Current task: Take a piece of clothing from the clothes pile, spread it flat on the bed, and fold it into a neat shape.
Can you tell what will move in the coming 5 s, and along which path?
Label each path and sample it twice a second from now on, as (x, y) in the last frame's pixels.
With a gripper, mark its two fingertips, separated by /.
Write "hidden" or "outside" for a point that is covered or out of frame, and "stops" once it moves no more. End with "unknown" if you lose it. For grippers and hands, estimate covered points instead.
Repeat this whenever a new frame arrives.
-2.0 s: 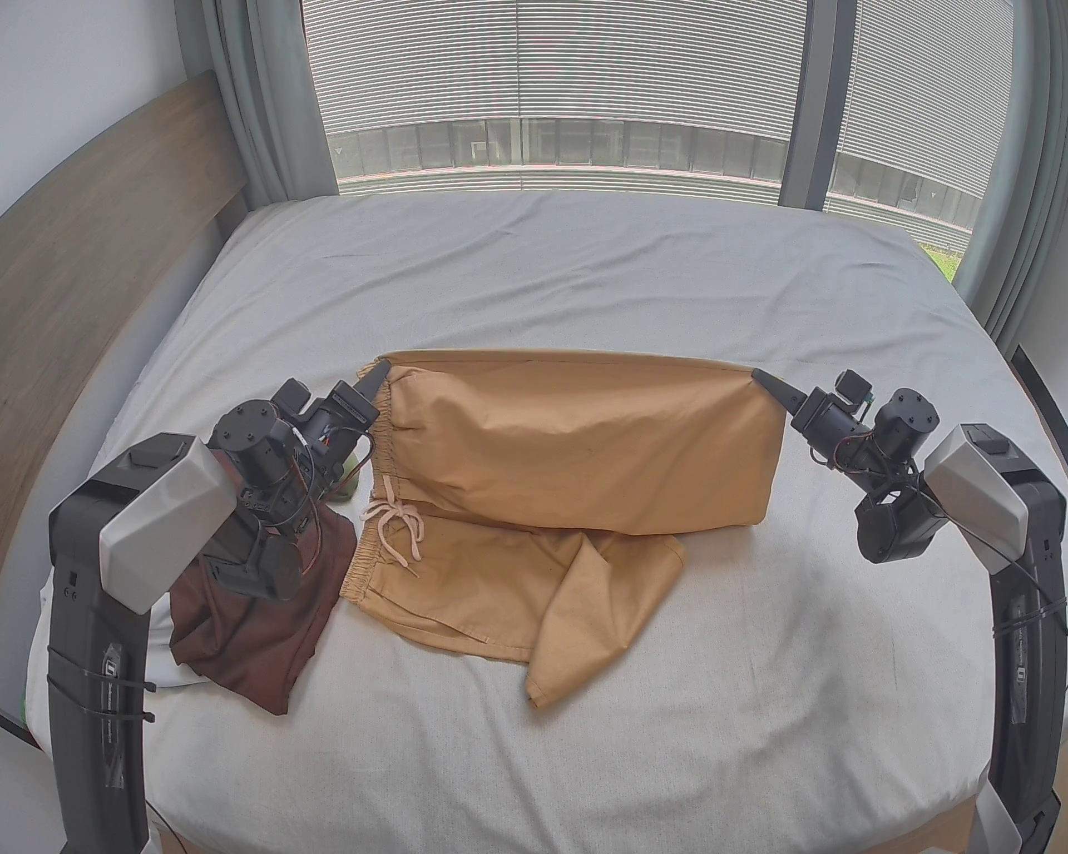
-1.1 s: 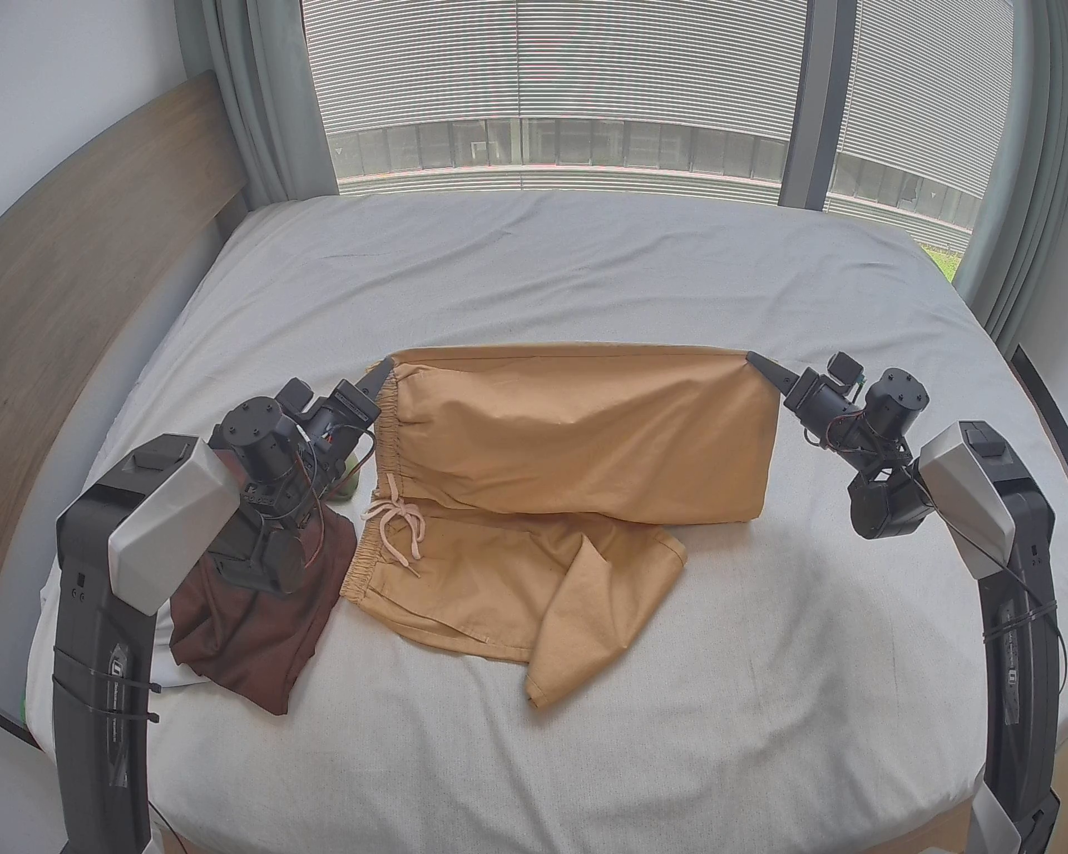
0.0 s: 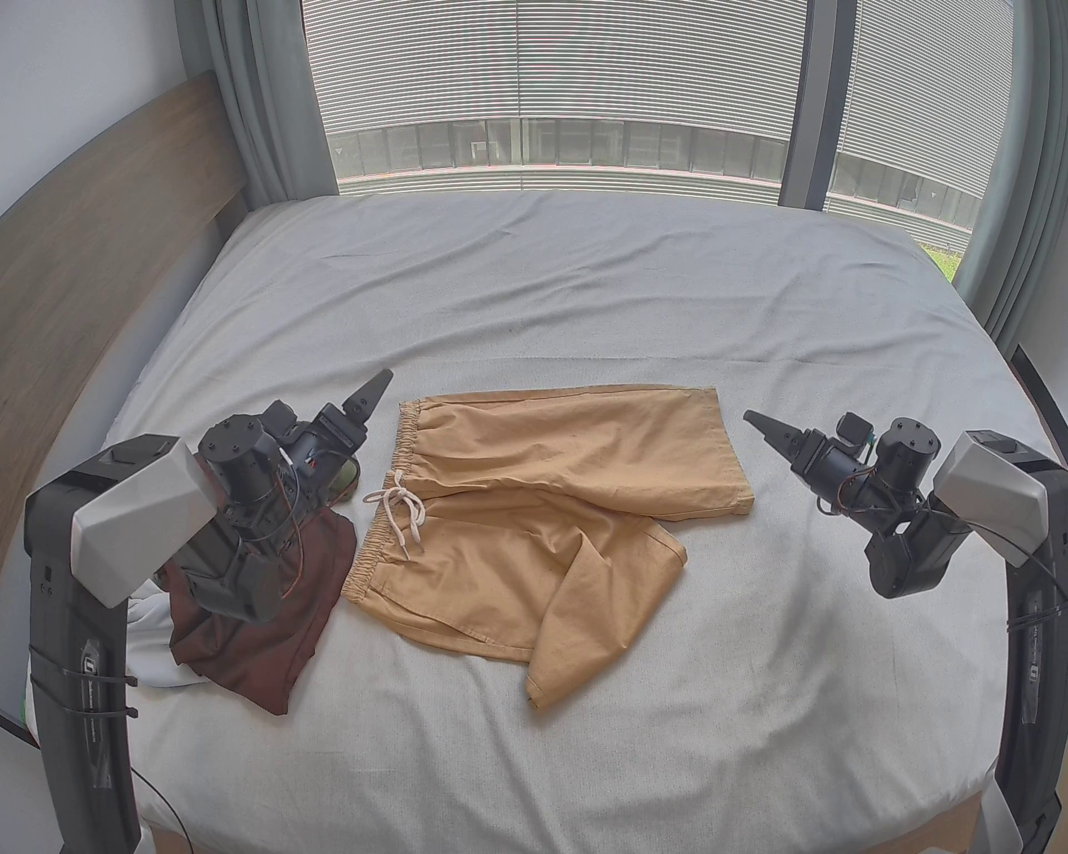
robot's left gripper: (354, 409)/(387, 373) (354, 438)/(397, 415) (355, 437)/(398, 414) (356, 439)/(399, 416) (359, 440)/(403, 417) (360, 443)/(403, 420) (360, 442)/(403, 419) (360, 443)/(403, 420) (362, 447)/(405, 425) stops
robot's right gripper: (749, 411)/(769, 432) (707, 485)/(737, 491) (683, 527)/(716, 527) (658, 562)/(692, 560) (645, 573)/(673, 570) (662, 560)/(663, 560) (666, 542)/(668, 542) (618, 528)/(620, 527) (557, 536)/(558, 536) (530, 550)/(546, 546) (549, 572)/(588, 560)

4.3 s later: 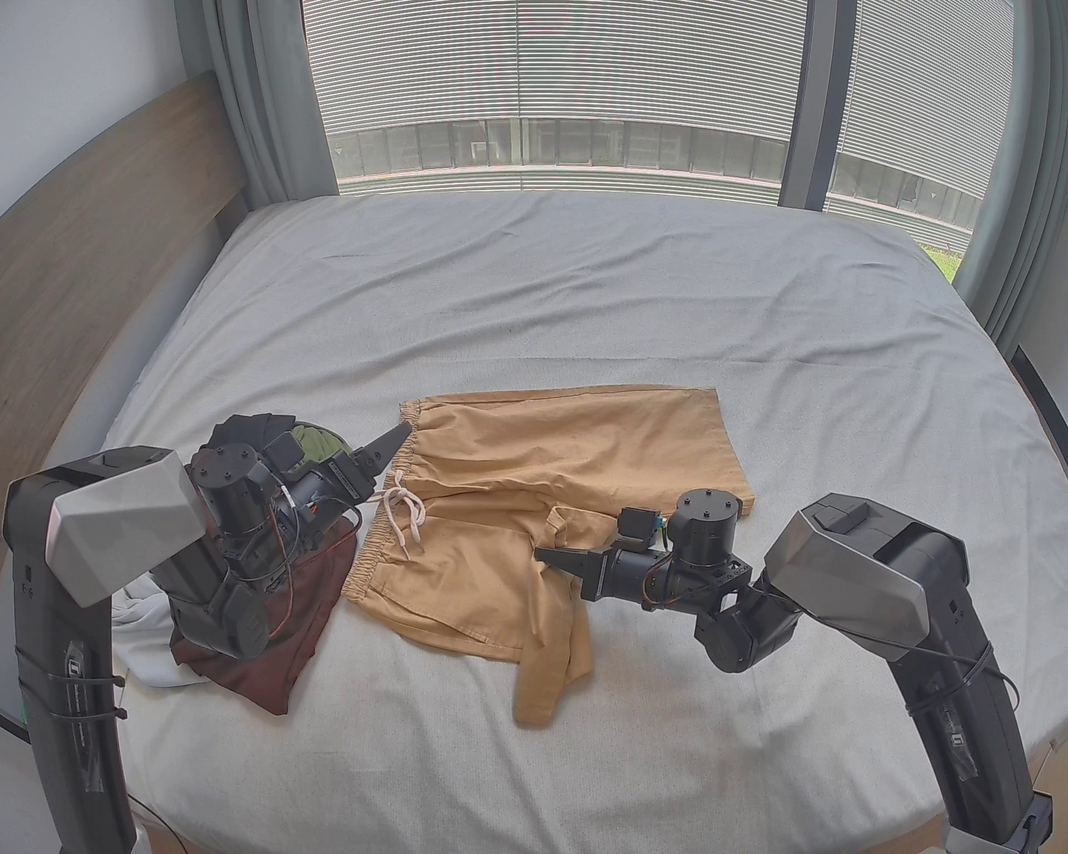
tan drawstring shorts: (532, 515) (532, 515) (532, 515) (532, 515) (532, 515) (532, 515) (535, 517) (539, 518) (547, 520) (557, 523) (560, 526)
robot's right gripper: (539, 547)/(541, 547) (531, 563)/(570, 553) (570, 591)/(610, 578) (554, 608)/(593, 595) (528, 618)/(567, 602) (540, 621)/(578, 604) (543, 612)/(566, 601) (594, 584)/(596, 583) (685, 526)/(687, 526) (734, 516)/(736, 516) (759, 577)/(760, 577)

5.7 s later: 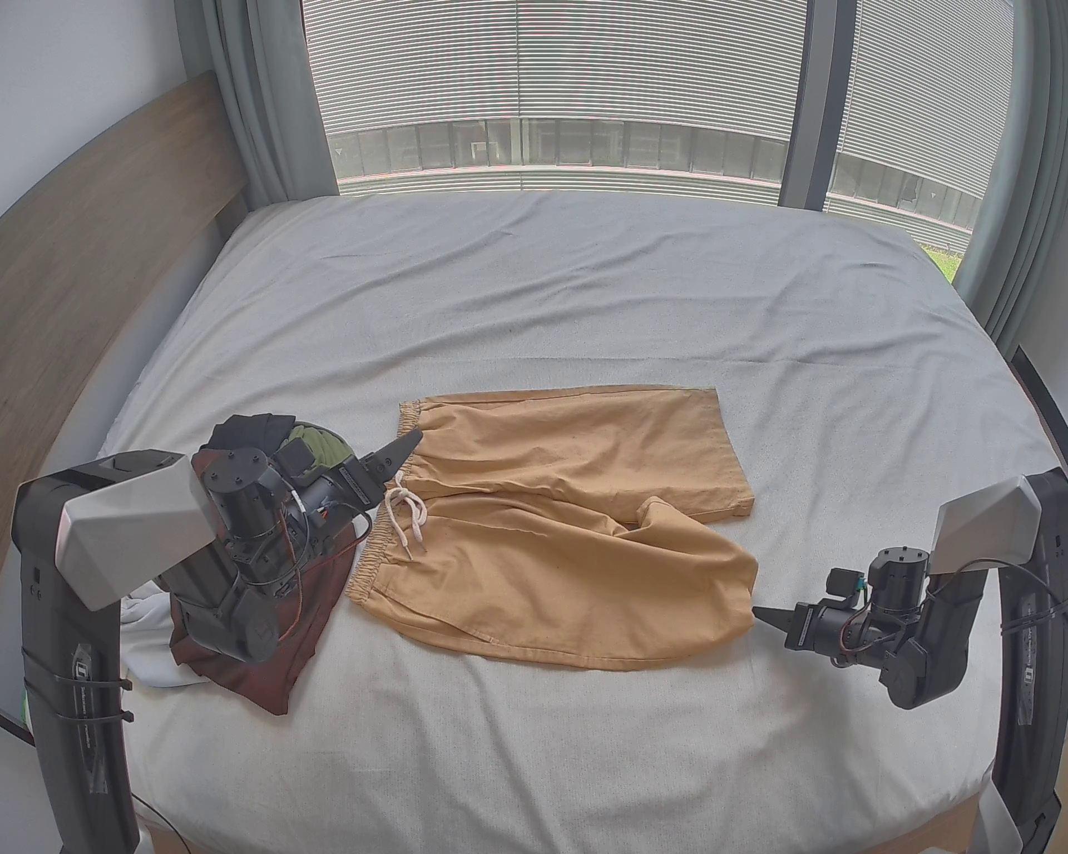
tan drawstring shorts: (561, 530) (561, 530) (561, 530) (562, 532) (564, 536) (566, 540) (566, 540) (566, 540) (566, 542) (566, 553) (566, 559)
robot's left gripper: (373, 454)/(417, 432) (372, 455)/(416, 433) (373, 455)/(416, 433) (371, 455)/(415, 433) (368, 466)/(411, 443) (344, 532)/(388, 512) (344, 574)/(389, 552) (351, 590)/(396, 568) (370, 592)/(374, 591) (348, 613)/(352, 612) (350, 621)/(354, 620)
robot's right gripper: (756, 607)/(760, 608) (741, 605)/(776, 603) (699, 631)/(734, 621) (694, 654)/(722, 645) (721, 664)/(723, 663) (726, 685)/(728, 684) (726, 684)/(728, 683) (726, 684)/(728, 684) (727, 685)/(729, 685) (737, 699)/(739, 699) (742, 703)/(744, 702)

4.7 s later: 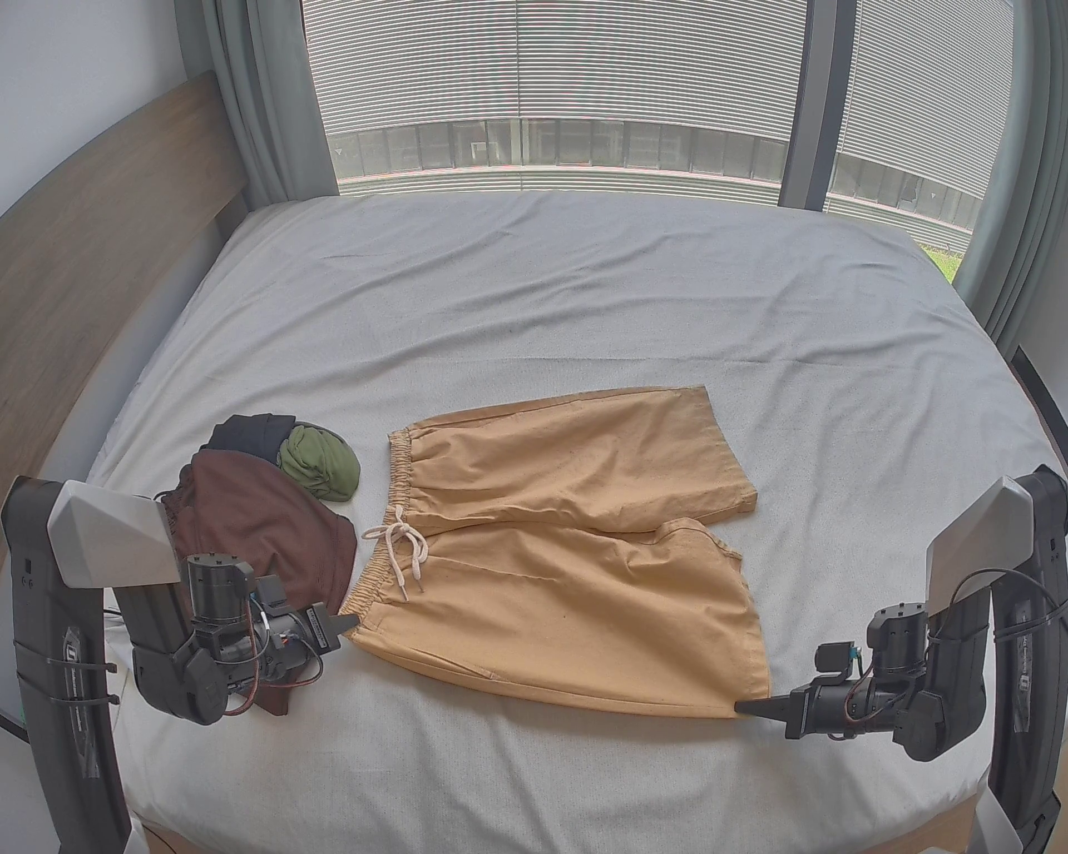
robot's left gripper: (347, 617)/(351, 616) (344, 622)/(361, 615) (330, 593)/(373, 573) (337, 584)/(380, 566) (337, 583)/(381, 566) (339, 584)/(383, 567) (344, 587)/(388, 571) (345, 591)/(389, 575) (345, 594)/(390, 578) (342, 600)/(386, 582) (343, 613)/(388, 595)
robot's right gripper: (741, 702)/(743, 702) (740, 701)/(747, 699) (755, 616)/(789, 610) (747, 547)/(780, 558) (712, 547)/(744, 565) (719, 555)/(736, 566) (743, 548)/(744, 549) (771, 527)/(772, 528) (773, 523)/(777, 526) (794, 496)/(825, 517) (798, 534)/(837, 541)

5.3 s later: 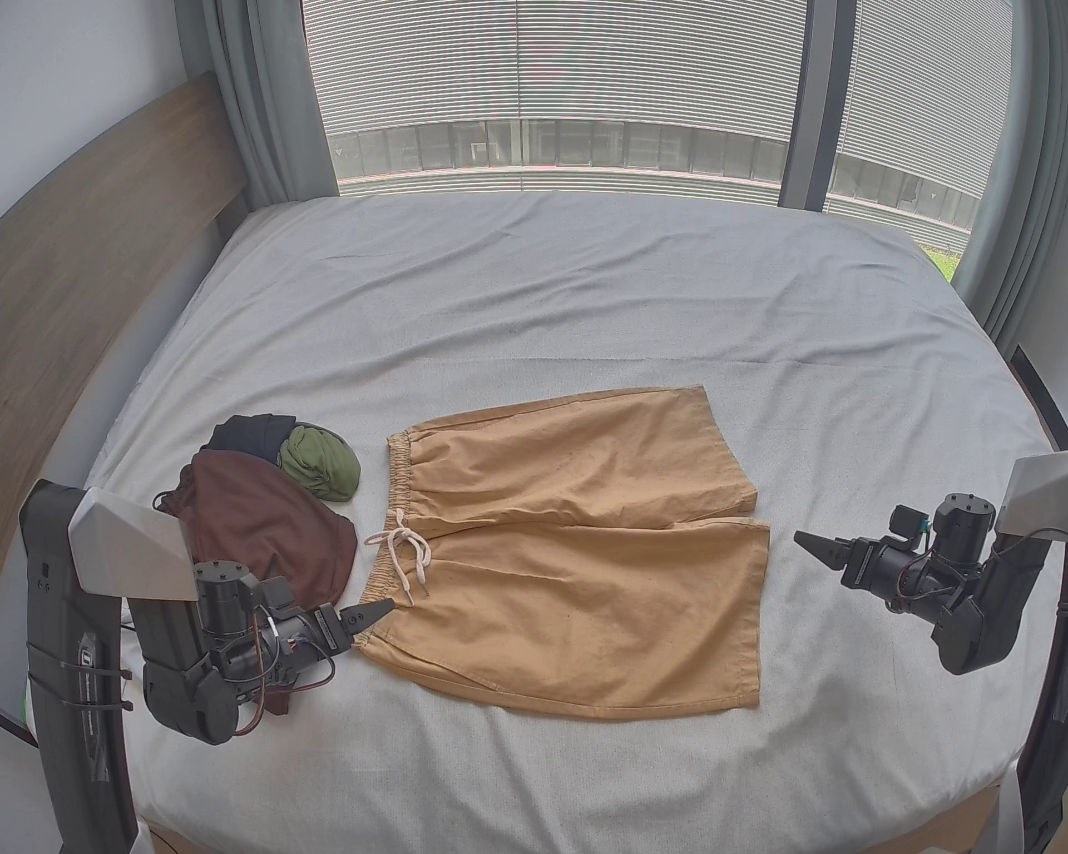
tan drawstring shorts: (569, 557) (569, 557) (569, 557) (569, 557) (569, 557) (569, 557) (569, 557) (572, 560) (574, 568) (576, 576) (577, 584)
robot's left gripper: (346, 620)/(391, 602) (346, 632)/(390, 613) (365, 623)/(369, 622) (366, 624)/(370, 623) (367, 625)/(371, 623) (367, 625)/(371, 623) (367, 626)/(371, 624) (372, 637)/(376, 636) (371, 656)/(375, 655) (369, 681)/(373, 681) (370, 686)/(374, 686)
robot's right gripper: (799, 532)/(838, 538) (797, 538)/(836, 543) (788, 573)/(828, 578) (746, 660)/(789, 659) (724, 688)/(768, 686) (714, 690)/(757, 689) (733, 690)/(736, 690) (737, 694)/(740, 694) (746, 700)/(749, 700) (754, 719)/(757, 718) (762, 713)/(765, 713)

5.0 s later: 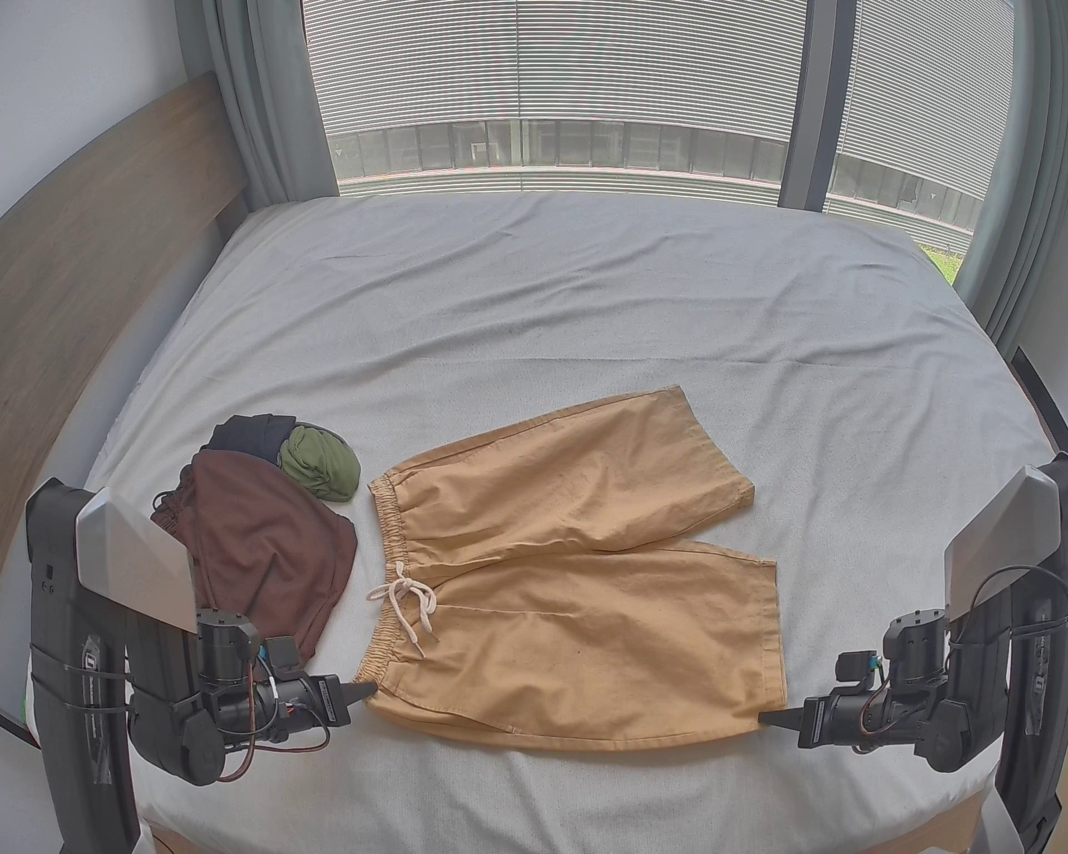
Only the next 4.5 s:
tan drawstring shorts: (577, 584) (579, 569) (579, 553) (579, 535) (580, 519) (582, 506) (585, 497) (589, 487) (585, 482) (581, 480)
robot's left gripper: (370, 686)/(374, 686) (375, 632)/(379, 631) (376, 599)/(379, 598) (375, 580)/(379, 579) (378, 554)/(382, 552) (373, 536)/(377, 534) (369, 522)/(373, 519) (362, 502)/(366, 499) (364, 488)/(368, 485) (367, 479)/(371, 476)
robot's right gripper: (762, 713)/(765, 713) (768, 664)/(771, 664) (768, 614)/(771, 614) (770, 576)/(773, 576) (772, 510)/(775, 510) (767, 461)/(770, 461) (766, 395)/(769, 396) (757, 367)/(760, 368) (747, 362)/(749, 363) (732, 359)/(735, 361)

